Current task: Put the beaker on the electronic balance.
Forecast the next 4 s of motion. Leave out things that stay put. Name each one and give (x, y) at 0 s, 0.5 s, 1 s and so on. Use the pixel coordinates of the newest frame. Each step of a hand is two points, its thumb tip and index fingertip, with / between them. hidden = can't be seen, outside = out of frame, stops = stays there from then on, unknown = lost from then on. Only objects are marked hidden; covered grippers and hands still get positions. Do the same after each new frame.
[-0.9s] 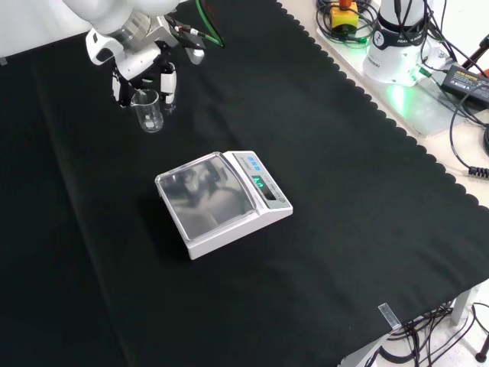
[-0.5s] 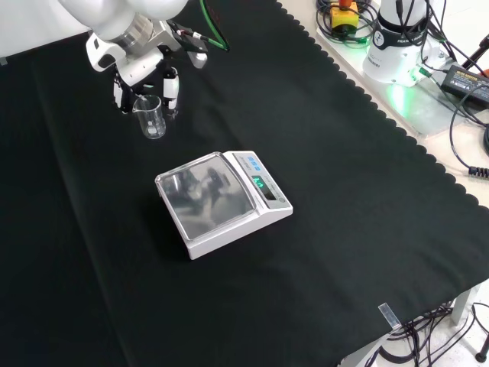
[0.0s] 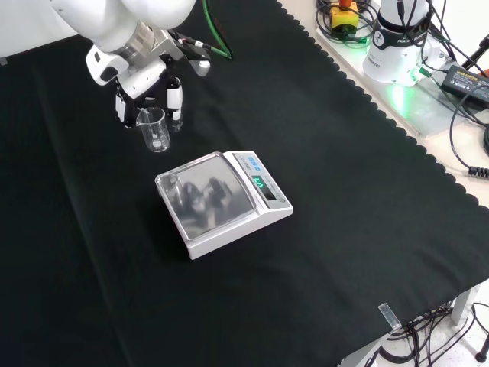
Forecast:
clear glass beaker: (154, 129) (164, 144) (178, 157) (192, 169) (201, 178) (207, 183) (214, 180) stops
white robot hand: (175, 128)/(134, 125) (186, 142)/(143, 142) (199, 154)/(158, 158) (212, 166)/(173, 173) (220, 175)/(182, 183) (226, 180)/(187, 188) (234, 179)/(196, 186) (242, 174)/(191, 179) (251, 167)/(176, 170)

